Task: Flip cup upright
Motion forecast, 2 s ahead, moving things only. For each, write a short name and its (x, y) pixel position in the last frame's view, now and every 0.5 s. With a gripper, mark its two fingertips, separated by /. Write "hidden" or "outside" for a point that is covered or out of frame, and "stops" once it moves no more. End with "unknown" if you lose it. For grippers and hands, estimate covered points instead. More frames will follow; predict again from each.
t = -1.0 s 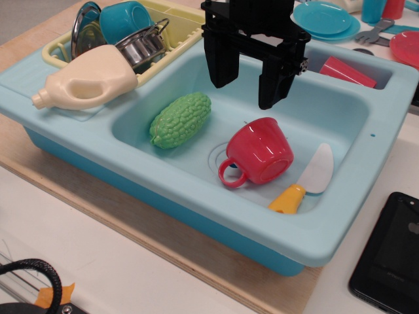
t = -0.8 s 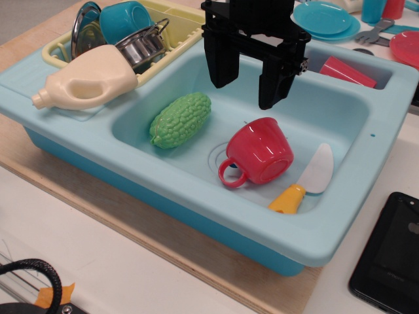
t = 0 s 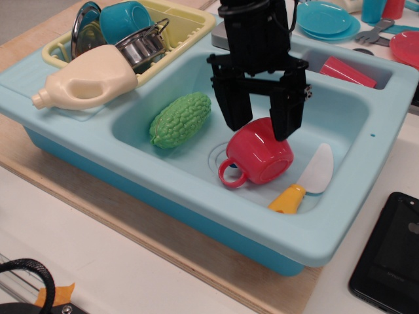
red cup with handle: (258, 152) (257, 156) (257, 160) (267, 131) (283, 146)
black robot gripper: (240, 128)/(283, 138) (250, 143)/(284, 154) (264, 152)/(282, 164) (278, 130)/(292, 137) (280, 132)/(306, 145)

